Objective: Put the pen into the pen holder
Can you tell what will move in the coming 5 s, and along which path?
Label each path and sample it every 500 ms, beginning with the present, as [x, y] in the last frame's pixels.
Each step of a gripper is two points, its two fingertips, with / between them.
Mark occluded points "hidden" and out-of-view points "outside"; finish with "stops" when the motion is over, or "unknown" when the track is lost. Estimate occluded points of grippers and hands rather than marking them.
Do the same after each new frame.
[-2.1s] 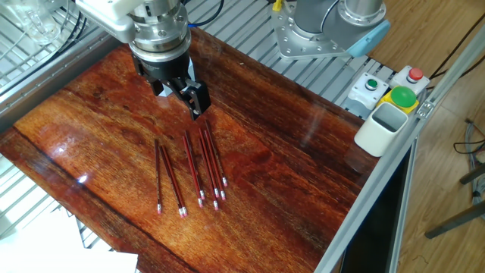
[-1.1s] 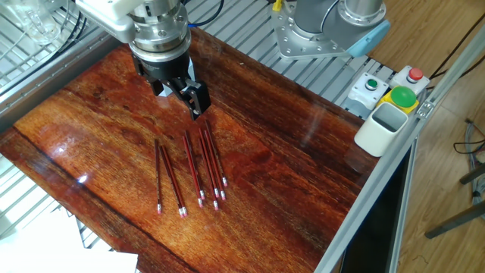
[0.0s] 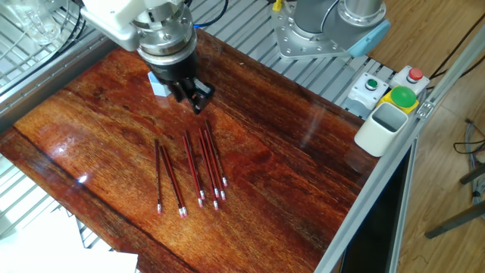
gripper: [190, 104]/[190, 103] [198, 100]/[197, 100] [203, 104]/[200, 102] [207, 107]/[203, 106] [210, 107]/[202, 105] [211, 108]/[204, 106] [214, 110]/[208, 109] [215, 117]/[204, 114] [216, 120]/[197, 116] [220, 110]/[198, 107] [221, 136]/[202, 132]

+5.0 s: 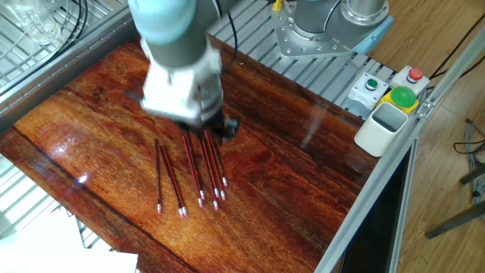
gripper: [221, 137]/[202, 133] [224, 139]/[207, 136] [221, 116]/[203, 113] [223, 126]/[205, 122] [227, 141]/[212, 137] [237, 139]/[215, 136] [236, 159]/[218, 158] [233, 162]/[218, 161] [233, 164]/[217, 163] [235, 165]/[220, 165] [238, 163]/[223, 162]

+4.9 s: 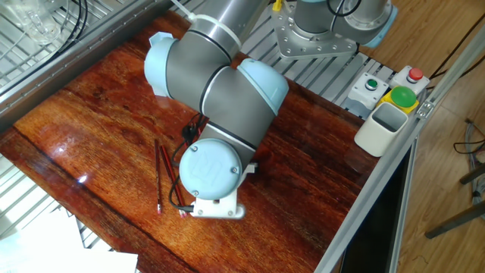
red pencil with eraser: hidden hidden hidden hidden hidden hidden hidden hidden [166, 83] [163, 71] [163, 59]
gripper: [238, 163]/[223, 163] [238, 163]/[223, 163] [229, 169]/[227, 169] [228, 171]/[228, 171] [213, 158]/[213, 158] [179, 131]/[178, 131] [176, 126]/[175, 126] [174, 126]/[174, 126] [169, 99]/[168, 99] [166, 89]/[166, 89] [169, 72]/[169, 72]

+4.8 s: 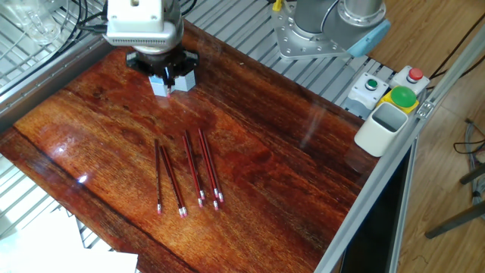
red pencil with eraser: [166, 64] [159, 53] [160, 49] [160, 45] [158, 43] [154, 41] [153, 33] [155, 21] [158, 17] [162, 13] [162, 10]
gripper: [170, 79]/[170, 79] [164, 68]/[164, 68] [157, 63]/[157, 63] [162, 60]/[161, 60] [163, 59]/[162, 59] [158, 62]/[157, 62] [159, 58]/[159, 58] [158, 33]/[158, 33] [160, 31]/[160, 31] [167, 28]/[166, 28] [167, 26]/[167, 26]

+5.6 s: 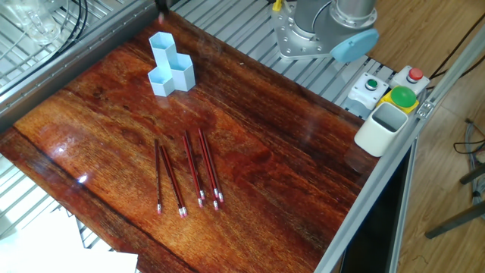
red pencil with eraser: [160, 6] [154, 1] [148, 3] [152, 5] [150, 11] [149, 19] [150, 26] stops
gripper: [164, 7]/[164, 7] outside outside [156, 3]/[155, 3] [151, 7]/[151, 7] [151, 14]/[150, 14] [152, 19]/[152, 19] [152, 21]/[151, 21] stops

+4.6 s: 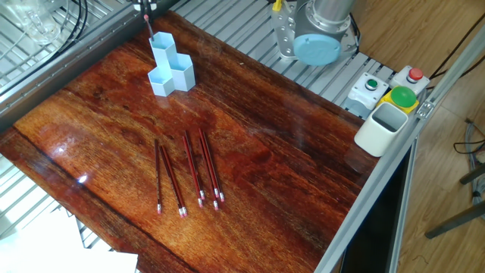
red pencil with eraser: [150, 28] [150, 29] [147, 32] [143, 35] [141, 39] [144, 43] [155, 48] stops
gripper: [151, 23]/[150, 23] [151, 23]/[150, 23] [144, 25]/[144, 25] [141, 29]/[140, 29] [139, 31]/[130, 30] [136, 30]/[128, 29] [141, 22]/[132, 21] [155, 24]/[146, 22] [173, 46]/[160, 44] [183, 67]/[173, 66] [170, 19]/[155, 19]

